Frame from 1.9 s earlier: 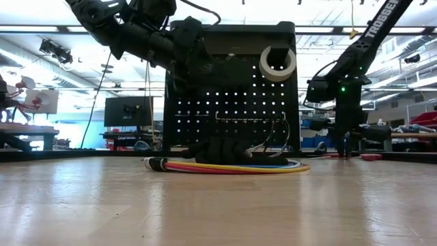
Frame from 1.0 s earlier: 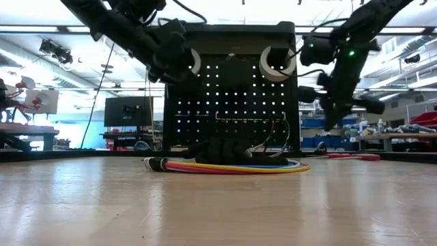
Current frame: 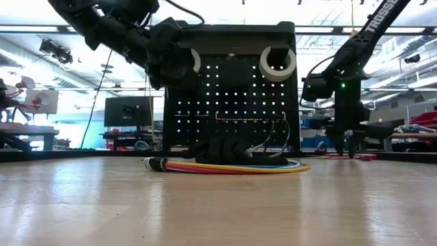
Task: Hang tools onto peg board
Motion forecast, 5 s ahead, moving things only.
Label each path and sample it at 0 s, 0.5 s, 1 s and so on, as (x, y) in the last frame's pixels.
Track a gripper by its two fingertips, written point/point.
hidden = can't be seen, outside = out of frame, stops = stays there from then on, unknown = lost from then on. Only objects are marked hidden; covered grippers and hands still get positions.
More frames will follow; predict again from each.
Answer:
red T-handle hex key: (358, 157) (359, 157) (356, 150) (322, 116) (260, 77) (251, 74) (251, 72) (249, 64) (241, 57) (232, 51) (228, 48)
robot's left gripper: (197, 88)/(201, 82) (198, 88)/(201, 81) (199, 85)/(203, 78) (205, 81)/(209, 72) (234, 87)/(243, 79) (252, 87)/(262, 78) (262, 82)/(266, 78) (260, 85)/(260, 85) (256, 56)/(256, 56) stops
robot's right gripper: (342, 157)/(351, 159) (356, 156)/(364, 159) (360, 162)/(361, 163) (314, 116)/(314, 116) (260, 77)/(260, 77) (248, 68)/(248, 68) (240, 64)/(240, 64) (242, 63)/(242, 64) (254, 72)/(258, 72) (248, 66)/(253, 65) (246, 66)/(247, 66)

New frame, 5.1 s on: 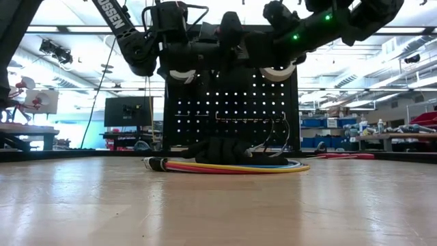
red T-handle hex key: (227, 48) (226, 46) (226, 46) (243, 74) (252, 110) (252, 115) (250, 117) (248, 119) stops
robot's left gripper: (256, 55)/(256, 55) (256, 53)/(256, 53) (256, 57)/(257, 55) (212, 91)/(217, 86) (201, 106)/(205, 103) (199, 114)/(203, 112) (197, 115)/(201, 112) stops
robot's right gripper: (246, 66)/(247, 66) (245, 67)/(247, 67) (246, 68)/(246, 68) (256, 98)/(257, 98) (250, 125)/(250, 125) (250, 125)/(250, 125) (248, 129)/(248, 129) (250, 133)/(250, 133) (245, 134)/(252, 136) (269, 110)/(281, 112) (327, 142)/(342, 144)

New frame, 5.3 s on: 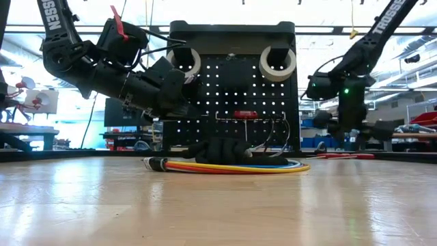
robot's right gripper: (342, 150)/(356, 153) (346, 162)/(357, 164) (317, 137)/(327, 139) (253, 121)/(260, 121) (240, 138)/(246, 138) (244, 141)/(251, 141) (244, 141)/(246, 142) (246, 136)/(246, 136) (251, 135)/(252, 135) (252, 142)/(253, 142) (248, 141)/(254, 142)

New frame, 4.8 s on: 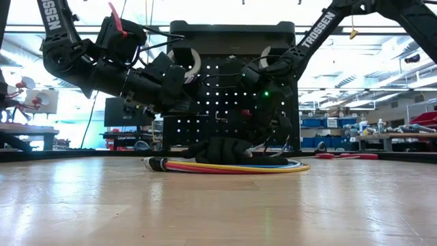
robot's right gripper: (250, 142)/(253, 142) (246, 131)/(254, 132) (248, 130)/(257, 130) (251, 137)/(261, 137) (261, 108)/(271, 107) (248, 103)/(252, 104) (247, 108)/(249, 107) (249, 114)/(251, 113) (253, 101)/(255, 100) (313, 110)/(322, 110) (350, 147)/(359, 147)

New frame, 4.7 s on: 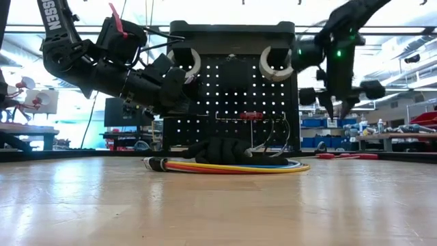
red T-handle hex key: (359, 156) (359, 156) (363, 149) (366, 141) (307, 76) (278, 37) (302, 105) (323, 161) (323, 161) (318, 158) (292, 100)
robot's left gripper: (197, 114)/(201, 111) (198, 112)/(202, 109) (198, 112)/(202, 110) (198, 112)/(202, 110) (212, 90)/(215, 85) (245, 60)/(249, 51) (257, 69)/(260, 63) (258, 92)/(262, 87) (260, 101)/(267, 96) (266, 128)/(276, 119) (268, 108)/(275, 94)
robot's right gripper: (332, 122)/(341, 121) (345, 156)/(353, 156) (361, 161)/(365, 160) (371, 153)/(372, 153) (303, 79)/(303, 79) (267, 27)/(267, 27) (273, 47)/(273, 47) (320, 139)/(320, 139) (328, 165)/(329, 163) (315, 161)/(315, 161) (287, 103)/(287, 102)

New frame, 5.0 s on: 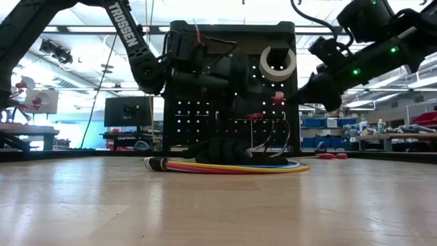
red T-handle hex key: (292, 100) (285, 87) (277, 73) (271, 67) (267, 72) (264, 76) (264, 81) (264, 102) (255, 111) (258, 120) (263, 121)
robot's left gripper: (268, 108)/(275, 94) (278, 96)/(284, 80) (277, 86)/(278, 81) (253, 75)/(255, 72) (256, 71)/(258, 68) (256, 71)/(258, 68) (256, 72)/(258, 68) (218, 87)/(228, 81) (207, 64)/(213, 56) (196, 83)/(202, 78) (193, 90)/(198, 85)
robot's right gripper: (287, 103)/(287, 102) (283, 94)/(283, 94) (282, 88)/(282, 87) (295, 78)/(299, 75) (285, 100)/(288, 94) (283, 102)/(285, 100) (282, 102)/(283, 102) (277, 129)/(277, 129) (258, 131)/(258, 131) (260, 130)/(260, 130) (253, 135)/(253, 135)

